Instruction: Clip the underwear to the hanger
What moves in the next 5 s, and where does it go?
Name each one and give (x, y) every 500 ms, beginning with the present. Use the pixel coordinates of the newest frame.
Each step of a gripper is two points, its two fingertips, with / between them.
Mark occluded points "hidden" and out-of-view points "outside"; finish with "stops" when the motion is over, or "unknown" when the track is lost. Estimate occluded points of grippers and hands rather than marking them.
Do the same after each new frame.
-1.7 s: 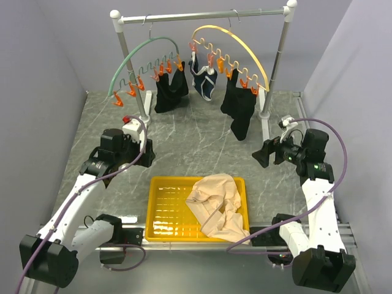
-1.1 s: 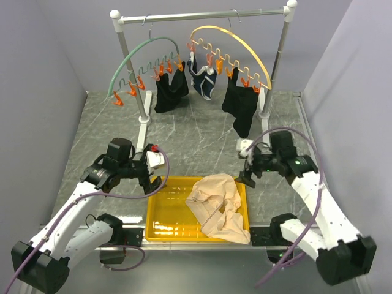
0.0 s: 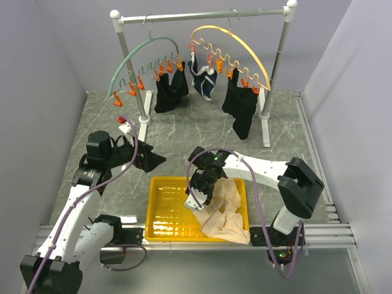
beige underwear: (219, 207) (215, 196) (211, 186) (210, 181) (211, 181) (211, 180) (212, 180) (213, 180) (205, 166) (195, 147) (193, 139)
robot's left gripper: (153, 147)/(165, 158) (151, 147)/(164, 157) (150, 146)/(163, 156) (159, 152)/(168, 160) (182, 176)/(188, 185) (182, 185)/(193, 194) (182, 185)/(193, 193) (187, 185)/(197, 191) (191, 186)/(191, 186) (168, 119)/(168, 119) (163, 137)/(163, 137)
robot's right gripper: (199, 196)/(190, 190) (196, 198)/(196, 198) (193, 152)/(193, 152) (218, 134)/(218, 134) (222, 140)/(222, 140) (222, 139)/(222, 139) (223, 140)/(223, 140) (223, 142)/(223, 142) (223, 143)/(223, 143) (236, 121)/(236, 121) (231, 133)/(231, 133)

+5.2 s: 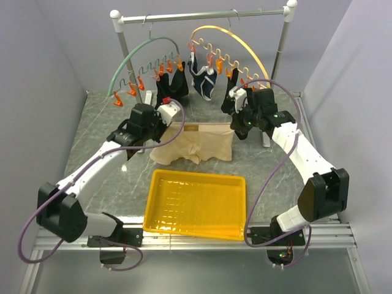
robot's left gripper: (164, 128)/(164, 128) (161, 127)/(170, 134) (166, 130)/(175, 136) (159, 134)/(168, 134) (166, 138)/(172, 135) (167, 137)/(173, 133) (170, 134)/(173, 132) (170, 128)/(174, 125) (170, 135)/(177, 129) (175, 134)/(175, 134) (172, 125)/(173, 124)
robot's right gripper: (232, 127)/(232, 127) (227, 128)/(232, 125) (221, 136)/(225, 133) (223, 148)/(225, 146) (225, 149)/(226, 147) (226, 149)/(227, 149) (227, 150)/(227, 149) stops

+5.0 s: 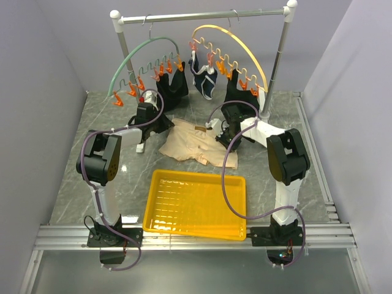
beige underwear: (197, 143) (198, 145) (194, 148) (187, 152) stops
robot's left gripper: (172, 125)/(173, 124) (169, 136)/(176, 135) (170, 144)/(175, 144) (157, 154)/(165, 156) (146, 121)/(166, 128) (90, 89)/(115, 84) (79, 87)/(95, 81) (113, 78)/(128, 82) (123, 78)/(137, 83) (134, 82)/(145, 90) (137, 78)/(148, 88)
robot's right gripper: (229, 151)/(229, 151) (221, 148)/(222, 146) (218, 154)/(219, 152) (209, 152)/(211, 148) (193, 112)/(202, 100) (176, 87)/(186, 77) (159, 88)/(167, 79) (152, 85)/(160, 75) (149, 90)/(155, 79) (149, 96)/(154, 84) (149, 93)/(153, 82)

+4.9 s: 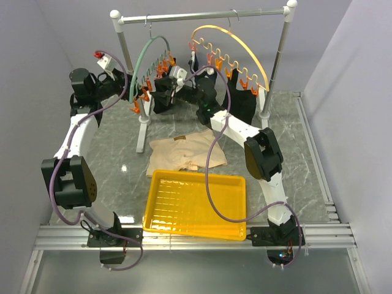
green hanger with orange clips: (149, 67) (151, 68) (152, 68) (154, 67) (156, 68) (156, 69) (155, 69) (157, 70) stops
robot's left gripper: (137, 78)/(148, 88) (140, 77)/(150, 90) (147, 77)/(153, 89) (155, 78)/(157, 84) (158, 81)/(158, 81) (158, 80)/(159, 81) (158, 78)/(160, 82) (155, 75)/(160, 85) (156, 77)/(160, 90) (157, 77)/(162, 91) (162, 82)/(165, 89)
robot's right gripper: (149, 93)/(153, 82) (149, 92)/(152, 83) (150, 92)/(153, 83) (153, 90)/(156, 82) (156, 95)/(159, 86) (156, 94)/(160, 84) (155, 90)/(157, 86) (155, 91)/(156, 88) stops

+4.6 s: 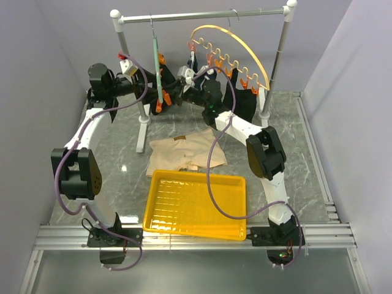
beige underwear: (186, 153) (186, 153) (186, 153) (186, 153) (186, 153) (186, 153) (186, 153) (186, 153) (186, 153) (184, 151) (176, 134)
robot's left gripper: (160, 79)/(165, 92) (163, 82)/(165, 87) (164, 81)/(165, 85) (163, 81)/(164, 84) (162, 82)/(164, 84) (162, 82)/(163, 85) (161, 83)/(163, 85) stops
robot's right gripper: (157, 93)/(158, 90) (157, 93)/(159, 90) (169, 103)/(174, 93) (183, 117)/(187, 112) (200, 123)/(203, 122) (204, 133)/(214, 131) (203, 134)/(212, 133) (199, 136)/(211, 134) (202, 136)/(205, 135) (198, 136)/(198, 136) (181, 107)/(181, 107)

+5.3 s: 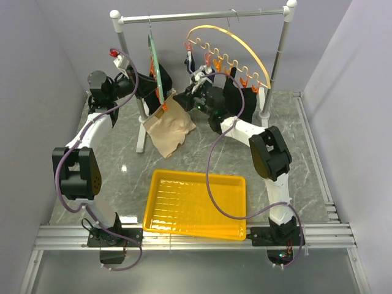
beige underwear: (168, 125) (162, 126) (158, 128) stops
robot's right gripper: (173, 97)/(173, 97) (164, 95)/(164, 95) (161, 96)/(161, 96) (161, 99)/(161, 99) stops

